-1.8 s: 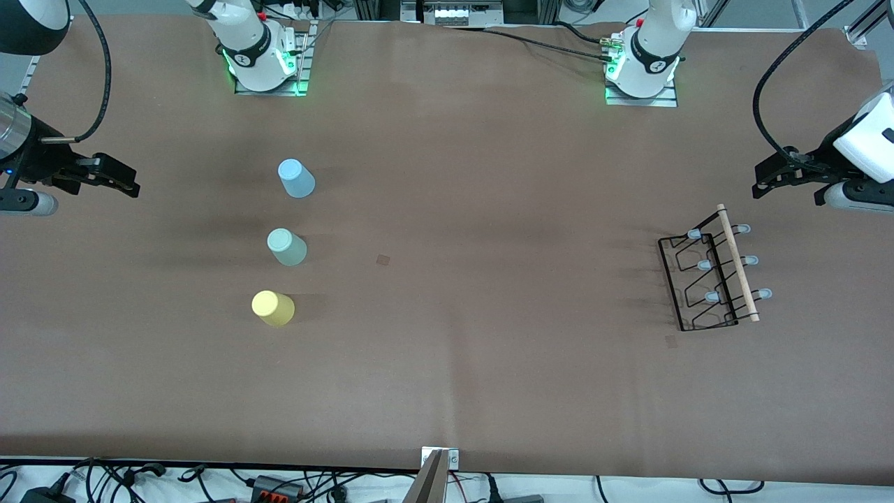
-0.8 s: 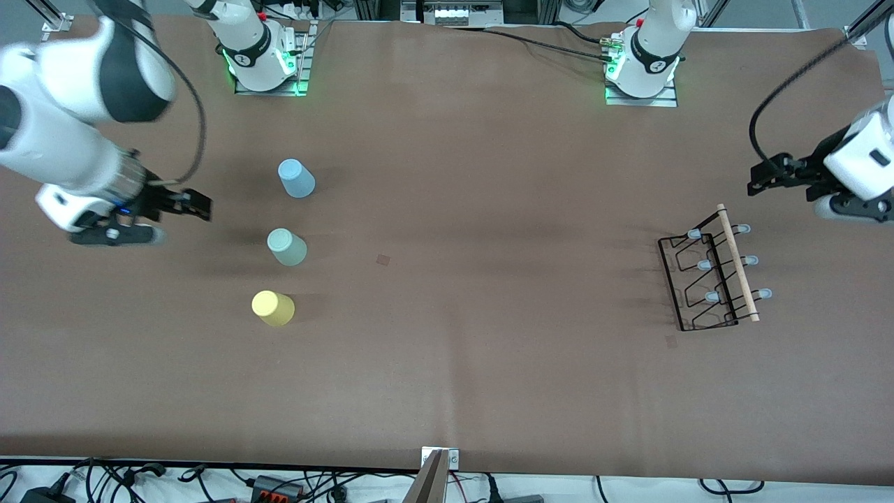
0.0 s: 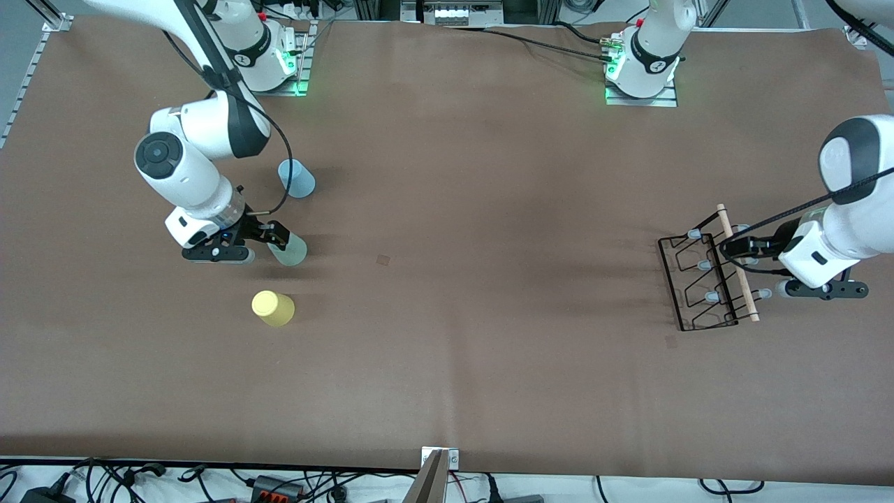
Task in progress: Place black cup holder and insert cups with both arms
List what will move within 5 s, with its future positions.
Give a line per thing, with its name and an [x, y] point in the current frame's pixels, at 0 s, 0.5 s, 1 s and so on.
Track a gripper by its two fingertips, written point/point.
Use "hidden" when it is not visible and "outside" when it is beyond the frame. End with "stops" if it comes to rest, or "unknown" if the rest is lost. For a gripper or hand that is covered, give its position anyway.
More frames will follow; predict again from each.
black wire cup holder with wooden handle: [712, 272] [712, 272] [713, 271] [713, 269] [672, 273] [605, 258] [538, 243] [494, 232] [486, 229] stops
pale green cup: [286, 247] [286, 247] [286, 247] [286, 248] [281, 246] [257, 232] [234, 217] [224, 209] [230, 206] [265, 196] [329, 185]
robot's left gripper: [727, 255]/[771, 256] [717, 271]/[743, 271] [732, 269]/[739, 268] [742, 270]/[749, 270] [676, 266]/[684, 267] [578, 248]/[586, 248] [514, 233]/[521, 234] [489, 223]/[496, 223] [483, 222]/[490, 222] [491, 224]/[524, 225] [602, 236]/[649, 238]
robot's right gripper: [243, 247]/[281, 247] [255, 244]/[291, 244] [261, 245]/[297, 245] [267, 246]/[294, 246] [266, 244]/[291, 244] [232, 235]/[260, 233] [203, 212]/[235, 210] [201, 205]/[233, 202] [207, 203]/[239, 200] [225, 197]/[257, 195] [328, 167]/[360, 172]

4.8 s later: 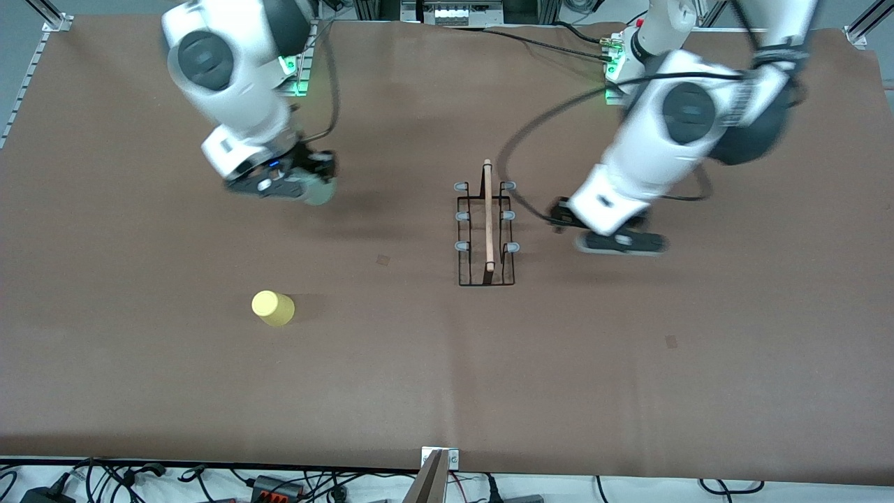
pale green cup: [313, 184] [362, 186] [410, 188] [458, 190] [464, 196] stops
robot's left gripper: [556, 227]/[602, 229] [660, 228]/[709, 230] [705, 193]/[759, 198] [711, 188]/[765, 194] [736, 193]/[790, 197] [734, 182]/[789, 186] stops
robot's right gripper: [290, 178]/[321, 181] [410, 162]/[439, 171] [438, 169]/[466, 178] [445, 179]/[471, 188] [441, 183]/[479, 195] [345, 223]/[386, 237] [230, 287]/[273, 286] [245, 305]/[284, 300] [251, 301]/[288, 296] [253, 303]/[278, 299] [251, 300]/[279, 295]

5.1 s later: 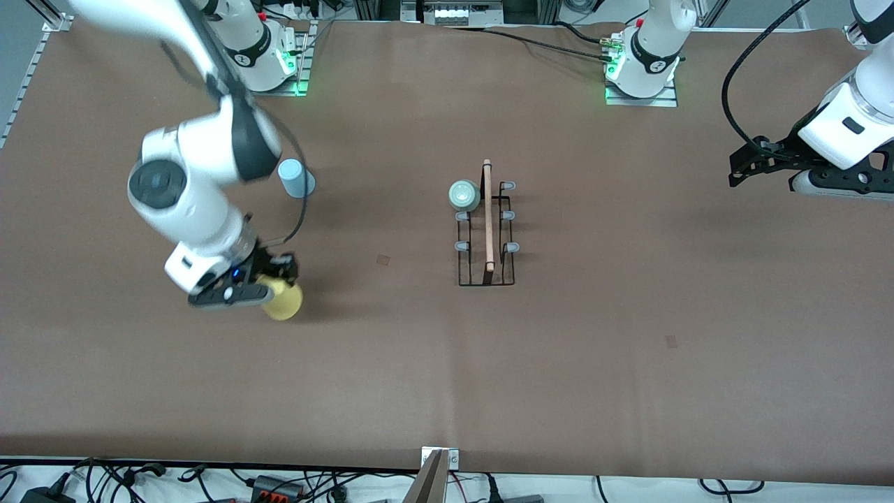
yellow cup: [279, 298] [400, 239] [443, 238] [460, 242] [462, 249] stops
robot's right gripper: [260, 287]/[289, 284] [382, 224]/[412, 225] [428, 223]/[457, 223] [445, 227]/[473, 227] [447, 230]/[477, 230] [423, 234]/[465, 235] [256, 237]/[304, 246] [86, 200]/[140, 210] [10, 149]/[65, 165] [42, 169]/[100, 175] [39, 170]/[97, 176]

